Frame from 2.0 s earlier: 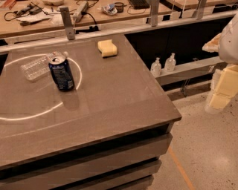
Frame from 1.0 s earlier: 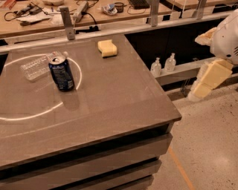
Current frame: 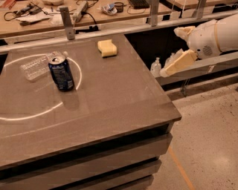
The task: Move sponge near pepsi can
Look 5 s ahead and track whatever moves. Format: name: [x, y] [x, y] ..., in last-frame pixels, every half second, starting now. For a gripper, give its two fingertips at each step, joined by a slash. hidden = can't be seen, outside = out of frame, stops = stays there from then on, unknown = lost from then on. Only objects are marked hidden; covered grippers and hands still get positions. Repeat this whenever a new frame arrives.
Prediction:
robot gripper: [162, 74]/[175, 30] [157, 74]/[172, 31] [148, 74]/[164, 35] [131, 70]/[152, 37] [122, 67]/[145, 38] [118, 65]/[140, 37] [114, 62]/[134, 37] [110, 61]/[130, 37] [106, 60]/[126, 37] [102, 58]/[119, 38] [101, 56]/[112, 42]

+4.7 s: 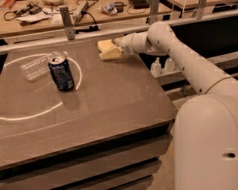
yellow sponge: [107, 49] [107, 49] [102, 48] [96, 47] [90, 47] [95, 57] [101, 65] [101, 71] [96, 73] [92, 74] [90, 75]
robot gripper: [101, 56]/[115, 40] [101, 55]/[111, 43] [99, 54]/[106, 43] [97, 53]/[99, 42] [94, 52]/[93, 41] [101, 61]/[97, 50] [107, 69]/[103, 58] [107, 75]/[103, 65] [101, 78]/[99, 67] [97, 79]/[95, 67] [94, 79]/[92, 68]

